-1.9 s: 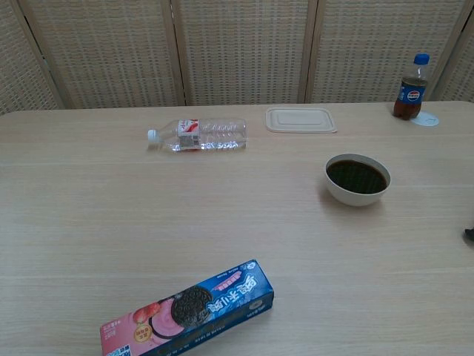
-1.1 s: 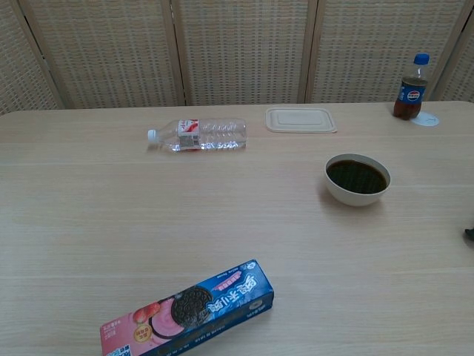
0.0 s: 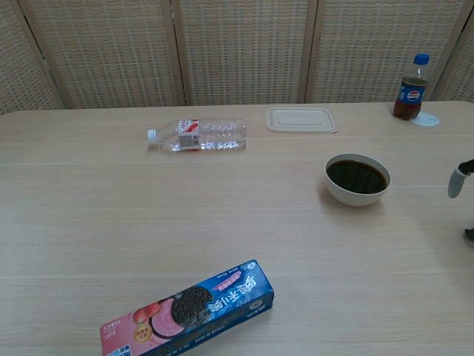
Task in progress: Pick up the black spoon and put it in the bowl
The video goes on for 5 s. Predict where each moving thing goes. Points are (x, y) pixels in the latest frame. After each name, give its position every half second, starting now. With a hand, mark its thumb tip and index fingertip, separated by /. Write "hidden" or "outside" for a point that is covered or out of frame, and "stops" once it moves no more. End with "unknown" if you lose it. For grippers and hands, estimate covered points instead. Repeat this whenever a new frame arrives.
five-fingered robot hand: (473, 210)/(452, 197) (473, 233)/(453, 221) (473, 244)/(464, 232) (473, 249)/(471, 238) outside outside outside outside outside outside (473, 237)/(470, 224)

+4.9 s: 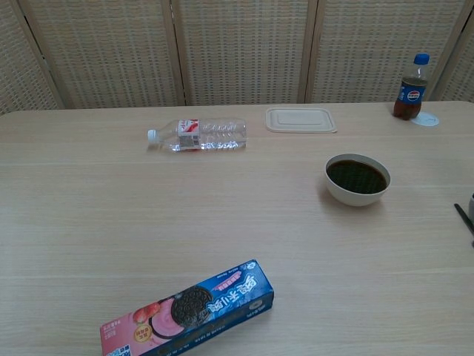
black spoon: (472, 228) (467, 231) (467, 231) (471, 222) (472, 217) (472, 217) (472, 217) (472, 220) (472, 234) (472, 239) (472, 240)
five-fingered robot hand: (473, 236)/(472, 223) (473, 240)/(461, 227) (473, 251)/(470, 240) outside outside outside (473, 225)/(470, 212) (473, 230)/(470, 217) (473, 243)/(462, 231) (473, 238)/(469, 225) (473, 210)/(473, 198)

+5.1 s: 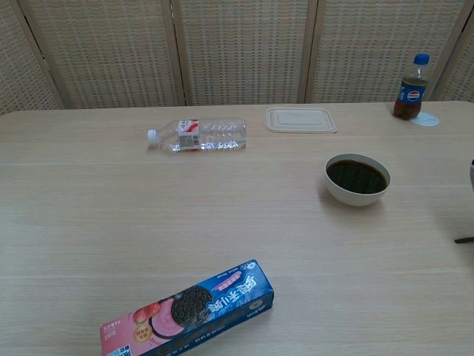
black spoon: (472, 240) (472, 240) (472, 240) (472, 240) (472, 240) (472, 240) (472, 240) (472, 240) (473, 240) (471, 236) (464, 217)
five-fingered robot hand: (473, 204)/(473, 192) (473, 211)/(473, 200) (473, 221)/(472, 212) (469, 231)/(467, 221) (469, 237)/(460, 226) (471, 242)/(461, 231) (473, 246)/(462, 236) (473, 245)/(466, 238) (471, 245)/(467, 239) (467, 240)/(465, 234) (453, 214)/(449, 209)

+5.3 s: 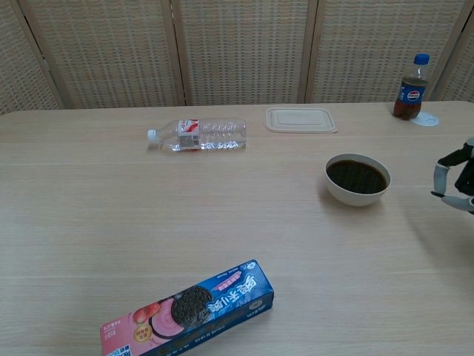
black spoon: (460, 205) (412, 162) (359, 150) (343, 162) (355, 168) (356, 170) (345, 172) (352, 170) (347, 173) (350, 171) (353, 168)
five-fingered robot hand: (444, 199)/(439, 194) (401, 145)/(397, 140) (349, 128)/(346, 123) (331, 145)/(329, 139) (344, 156)/(342, 151) (344, 158)/(343, 153) (330, 162)/(328, 156) (339, 159)/(337, 153) (332, 163)/(329, 157) (335, 161)/(333, 155) (339, 157)/(337, 151)

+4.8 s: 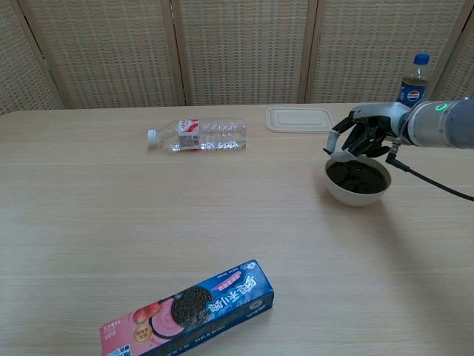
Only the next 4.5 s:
black spoon: (348, 168) (361, 168) (353, 172) (361, 173) (353, 172) (361, 171) (355, 173) (358, 176) (355, 182) (355, 182)
five-fingered robot hand: (333, 156)/(330, 151) (348, 157)/(347, 151) (338, 161)/(335, 156) (353, 160)/(352, 154) (336, 161)/(334, 155) (348, 158)/(347, 152) (343, 163)/(341, 157) (348, 166)/(344, 157) (356, 159)/(347, 140) (387, 129)/(380, 105)

